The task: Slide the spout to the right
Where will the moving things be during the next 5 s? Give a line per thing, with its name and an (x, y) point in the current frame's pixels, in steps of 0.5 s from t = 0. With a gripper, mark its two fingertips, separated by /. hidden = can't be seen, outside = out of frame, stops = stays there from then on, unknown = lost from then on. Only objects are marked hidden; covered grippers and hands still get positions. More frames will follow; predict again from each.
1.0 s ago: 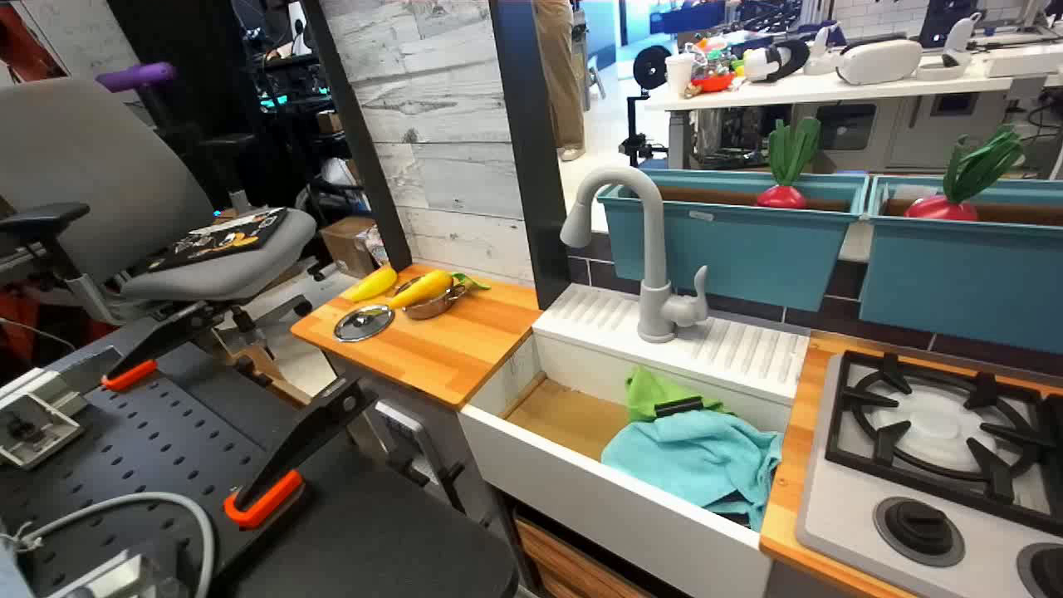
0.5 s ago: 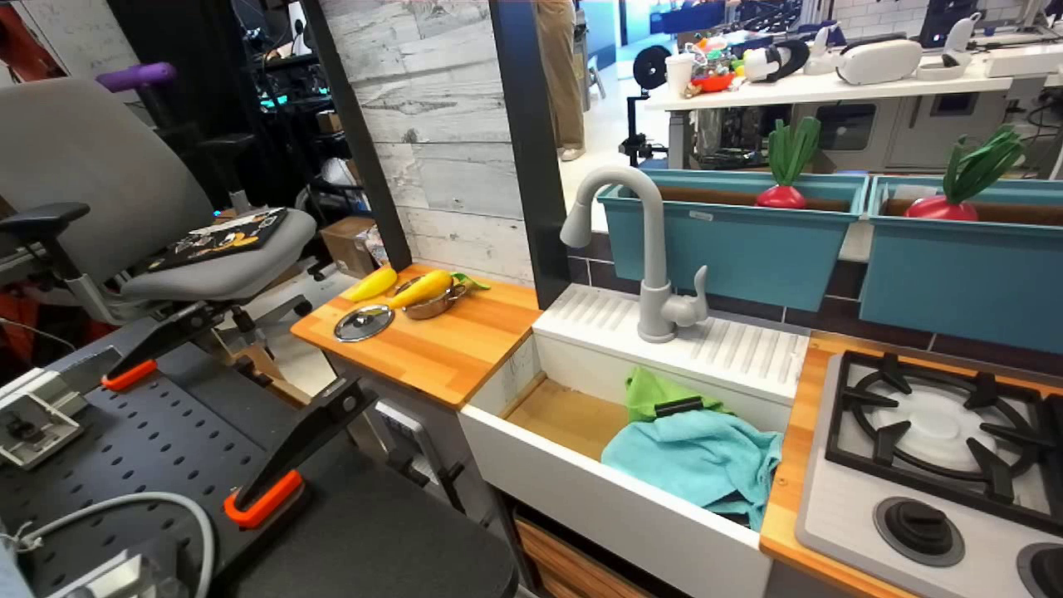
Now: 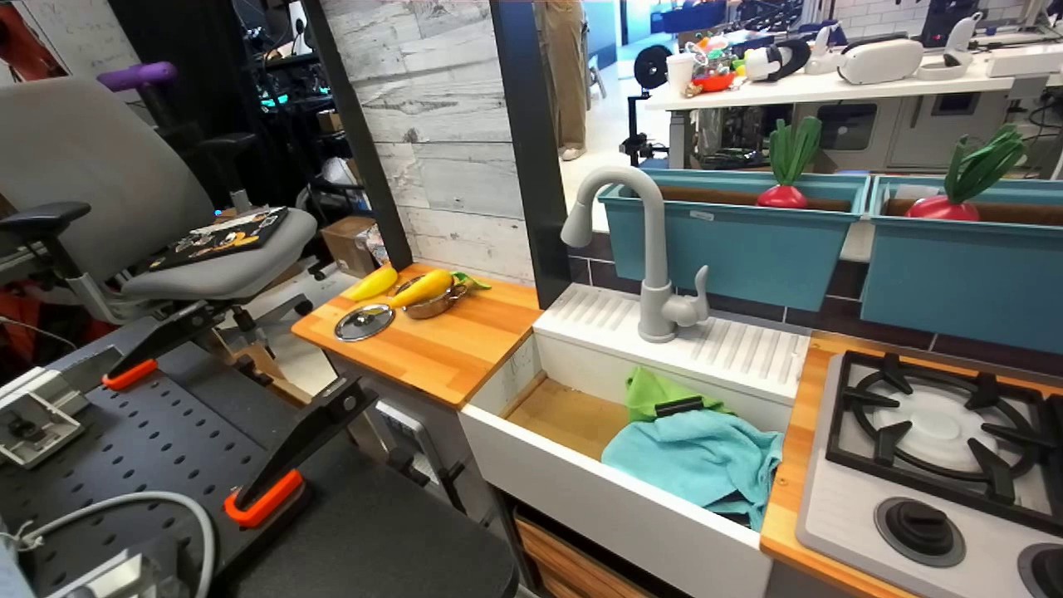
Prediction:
gripper: outside outside (465, 62)/(433, 29) (553, 104)/(523, 63) (580, 155)/(556, 107) (582, 196)/(566, 147) (587, 216)/(577, 171) (591, 212)/(589, 201) (586, 212)/(584, 208) (590, 224)/(587, 220) (601, 224)/(597, 221)

